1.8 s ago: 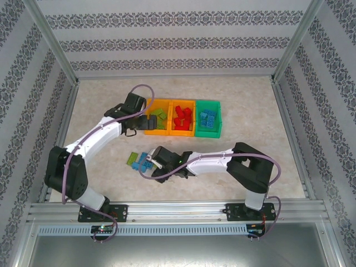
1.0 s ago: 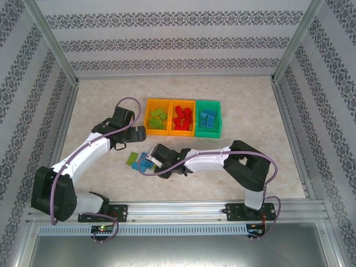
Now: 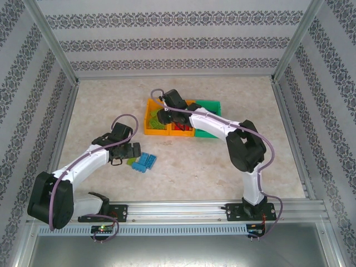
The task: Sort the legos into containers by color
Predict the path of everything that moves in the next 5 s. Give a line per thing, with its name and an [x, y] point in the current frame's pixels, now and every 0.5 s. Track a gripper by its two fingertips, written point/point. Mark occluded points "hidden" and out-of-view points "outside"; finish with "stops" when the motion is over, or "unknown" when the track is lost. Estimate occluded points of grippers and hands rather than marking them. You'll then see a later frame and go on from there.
lime green lego brick: [132, 159] [132, 159] [132, 159] [132, 159] [131, 159] [131, 159] hidden hidden [160, 117] stops
robot's left gripper: [116, 153]/[136, 151] [117, 157]/[137, 154] [120, 158]/[137, 156] [122, 160]/[138, 158] [126, 159]/[135, 158] [127, 158]/[133, 157] [139, 121]/[145, 120] [155, 110]/[161, 110] [145, 112]/[163, 111] [125, 131]/[144, 129] [122, 140]/[141, 137]
robot's right gripper: [161, 117]/[165, 116] [159, 113]/[165, 112] [158, 113]/[167, 112] [159, 114]/[169, 113] [162, 112]/[173, 111] [176, 112]/[189, 112] [192, 135]/[205, 135] [187, 150]/[201, 147] [167, 162]/[181, 152] [151, 172]/[161, 156] [148, 171]/[156, 155]

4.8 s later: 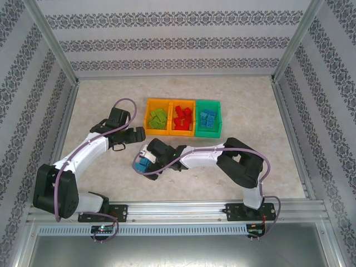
blue lego brick: [151, 161] [149, 161] [165, 157] [203, 120] hidden hidden hidden [207, 112] hidden hidden hidden
robot's left gripper: [122, 138]/[141, 135] [121, 143]/[140, 139] [118, 146]/[137, 143] [121, 154]/[140, 151] [124, 161]/[144, 160] [126, 165]/[146, 165] [125, 168]/[145, 170] [125, 169]/[145, 171] [126, 169]/[146, 171] [128, 168]/[147, 170] [131, 167]/[148, 169]
robot's right gripper: [147, 172]/[156, 155] [149, 167]/[155, 156] [162, 164]/[169, 154] [199, 123]/[211, 120] [201, 114]/[213, 114] [203, 110]/[215, 111] [202, 109]/[215, 111] [199, 108]/[215, 110] [200, 109]/[217, 112] [197, 111]/[215, 113] [201, 112]/[220, 114]

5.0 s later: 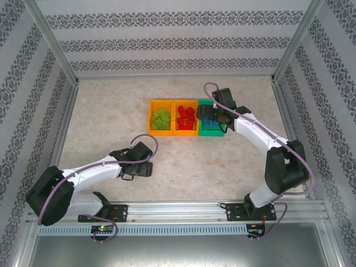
robot's left gripper: [131, 167]/[147, 169] [134, 167]/[146, 168] [139, 168]/[150, 170] [168, 160]/[179, 163] [199, 136]/[210, 140] [203, 115]/[214, 118] [200, 112]/[217, 119] [178, 109]/[196, 114] [118, 126]/[138, 123] [100, 144]/[119, 137] [100, 145]/[119, 138]
robot's right gripper: [201, 112]/[220, 114] [205, 113]/[224, 116] [210, 117]/[229, 120] [220, 119]/[239, 124] [227, 121]/[246, 127] [228, 125]/[246, 131] [226, 128]/[244, 134] [208, 133]/[226, 133] [154, 149]/[172, 147] [139, 156]/[156, 155] [142, 159]/[155, 157]

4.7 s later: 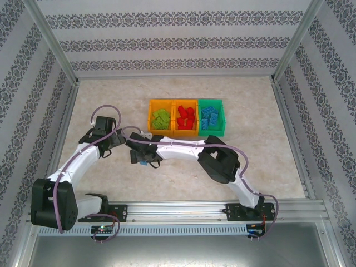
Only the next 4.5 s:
blue lego brick: [145, 157] hidden hidden hidden hidden [219, 124] stops
robot's left gripper: [100, 144]/[119, 137] [100, 146]/[119, 138] [108, 149]/[125, 142] [114, 149]/[130, 141] [114, 148]/[130, 141] [113, 148]/[130, 141] [106, 143]/[124, 136] [95, 140]/[115, 134] [103, 131]/[122, 131] [105, 125]/[124, 125]
robot's right gripper: [137, 158]/[154, 156] [151, 158]/[156, 157] [168, 158]/[173, 156] [201, 137]/[206, 136] [210, 117]/[216, 117] [209, 116]/[224, 116] [236, 110]/[257, 113] [237, 120]/[256, 123] [229, 121]/[248, 121] [229, 120]/[248, 121]

